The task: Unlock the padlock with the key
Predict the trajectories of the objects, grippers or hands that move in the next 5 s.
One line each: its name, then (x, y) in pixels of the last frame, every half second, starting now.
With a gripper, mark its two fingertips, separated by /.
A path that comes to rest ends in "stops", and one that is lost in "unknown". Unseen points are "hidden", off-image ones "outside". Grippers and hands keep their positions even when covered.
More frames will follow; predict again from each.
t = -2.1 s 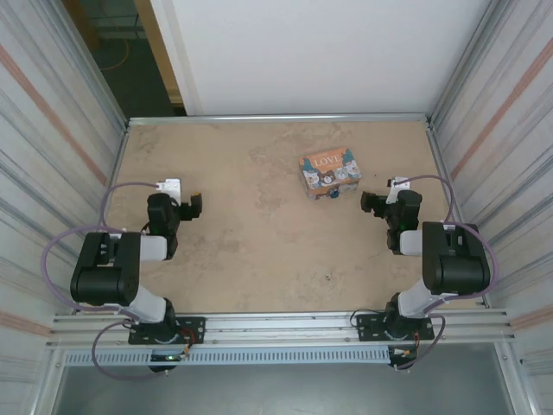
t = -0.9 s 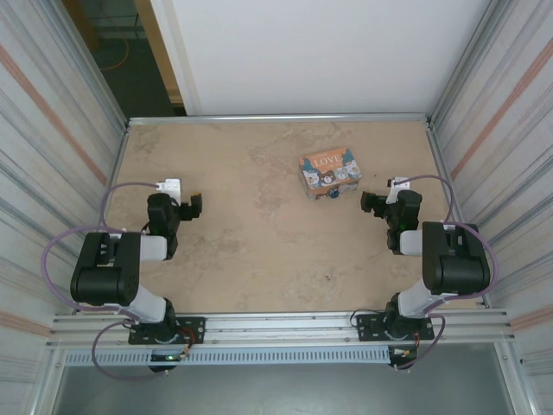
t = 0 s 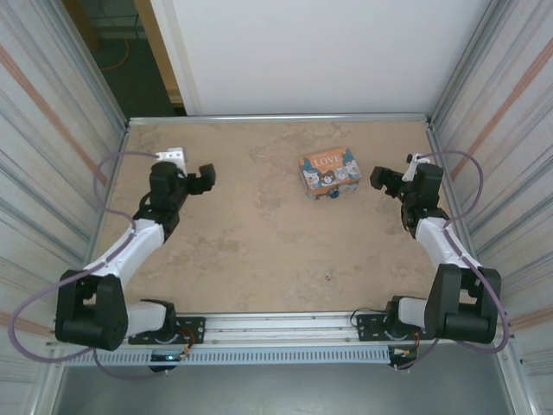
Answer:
orange LOVE tin box: (329, 173) (329, 173) (329, 173) (329, 173) (321, 175) (301, 180) (293, 183) (290, 184) stops
small blue padlock: (334, 194) (334, 194) (334, 194) (333, 194) (323, 196) (297, 202) (287, 204) (282, 205) stops
robot's left gripper: (179, 170)/(209, 167) (258, 181)/(281, 178) (295, 184)/(314, 179) (306, 187)/(324, 181) (300, 185)/(318, 179) (275, 186)/(292, 178) (259, 184)/(276, 176) (245, 174)/(265, 168) (226, 187)/(250, 186) (216, 197)/(241, 196) (214, 197)/(240, 196)
robot's right gripper: (378, 171)/(405, 178) (360, 168)/(381, 179) (353, 166)/(370, 176) (341, 167)/(358, 175) (335, 170)/(352, 177) (308, 186)/(326, 190) (289, 202)/(307, 203) (308, 206)/(330, 209) (322, 256)/(342, 257) (321, 276)/(334, 275) (324, 277)/(333, 277)

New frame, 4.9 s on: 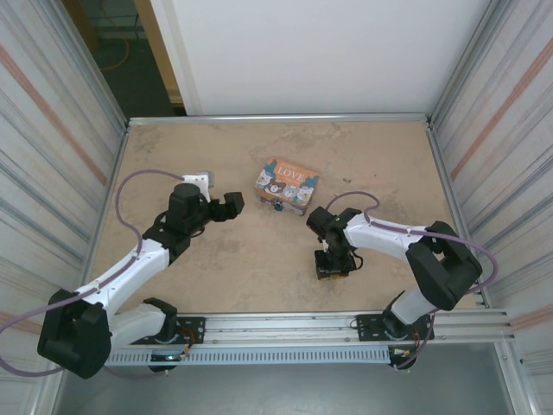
robot's left gripper: (214, 197)/(240, 196) (214, 197)/(240, 196) (214, 197)/(240, 196) (210, 196)/(236, 194) (215, 185)/(237, 179) (238, 185)/(245, 165) (271, 183)/(267, 158) (282, 181)/(277, 160) (281, 177)/(277, 163) (277, 171)/(277, 169) (271, 171)/(271, 170)
robot's right gripper: (324, 277)/(333, 277) (325, 277)/(333, 276) (329, 276)/(331, 276) (327, 264)/(328, 264) (317, 229)/(318, 229) (302, 192)/(302, 191) (280, 178)/(280, 178) (275, 175)/(275, 174) (274, 176)/(274, 175) (274, 175)/(275, 175) (280, 177)/(285, 174)

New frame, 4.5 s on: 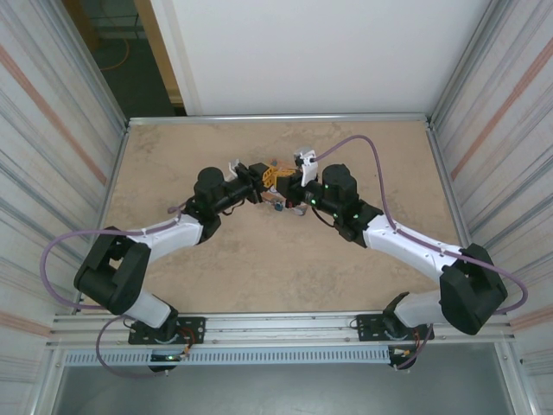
small silver key: hidden hidden hidden (251, 165) (251, 165) (251, 165) (251, 165) (253, 168) (275, 179) (297, 192) (299, 196)
robot's left gripper: (277, 172)/(277, 169) (271, 171)/(271, 170) (255, 150)/(255, 150) (256, 148)/(256, 148) (255, 148)/(256, 148) (255, 150)/(256, 150) (255, 150)/(255, 150) (252, 153)/(255, 153) (232, 161)/(246, 162) (238, 200)/(253, 199) (255, 202)/(268, 200)
robot's right gripper: (274, 175)/(275, 175) (279, 177)/(285, 175) (286, 166)/(292, 164) (264, 169)/(269, 167) (252, 170)/(256, 168) (250, 168)/(252, 167) (250, 168)/(250, 168) (252, 170)/(252, 170) (274, 182)/(274, 181) (301, 193)/(302, 193) (300, 195)/(300, 195)

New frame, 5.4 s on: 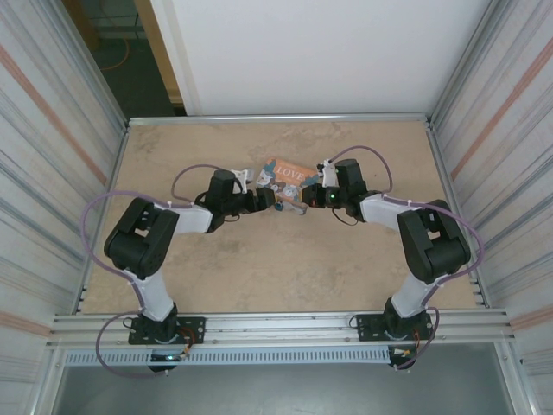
robot's left gripper: (265, 200)/(277, 197) (264, 192)/(275, 188) (264, 200)/(278, 201) (272, 200)/(286, 205) (270, 199)/(283, 204) (273, 198)/(283, 202) (276, 198)/(286, 201) (278, 197)/(284, 199) (277, 196)/(285, 199) (273, 195)/(283, 198) (272, 194)/(283, 199)
robot's right gripper: (300, 195)/(300, 195) (298, 192)/(298, 192) (297, 191)/(297, 191) (296, 191)/(296, 191) (296, 191)/(296, 191) (296, 191)/(296, 191) (295, 191)/(295, 191) (294, 191)/(295, 191) (295, 190)/(295, 190) (299, 187)/(299, 187) (295, 175)/(295, 175)

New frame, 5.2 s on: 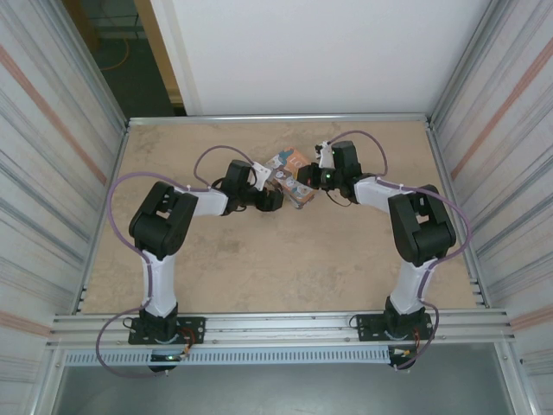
orange LOVE tin box: (293, 177) (293, 177) (293, 177) (294, 177) (295, 176) (297, 176) (298, 179) (300, 183) (301, 185) stops
robot's left gripper: (273, 195)/(284, 200) (275, 192)/(285, 197) (277, 192)/(285, 197) (279, 193)/(286, 197) (279, 193)/(286, 197) (284, 194)/(289, 197) (283, 201)/(288, 203) (286, 205)/(290, 205) (291, 207)/(295, 206) stops
robot's right gripper: (295, 175)/(295, 175) (295, 179)/(295, 179) (295, 179)/(295, 180) (295, 179)/(296, 179) (296, 179)/(296, 179) (296, 180)/(297, 180) (305, 184)/(305, 184) (311, 204)/(312, 204) (307, 227)/(307, 227) (304, 222)/(304, 222) (304, 218)/(304, 217)

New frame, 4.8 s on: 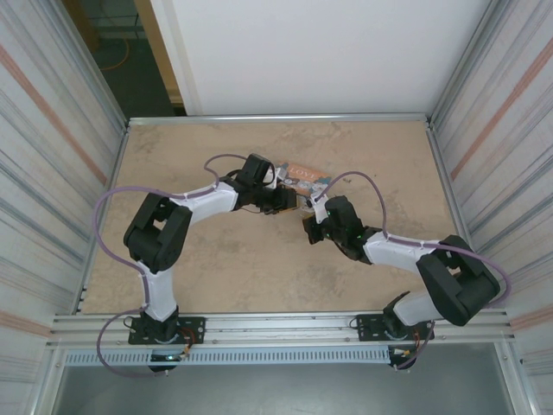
small silver key: (302, 214) (301, 213) (301, 212) (300, 211) (300, 211) (300, 211) (301, 210) (302, 207) (302, 205) stops
robot's right gripper: (304, 219)/(304, 219) (304, 217)/(304, 217) (303, 216)/(304, 216) (302, 215)/(303, 215) (302, 215)/(303, 215) (303, 214)/(303, 214) (303, 213)/(304, 213) (304, 210)/(305, 210) (306, 207)/(306, 207) stops

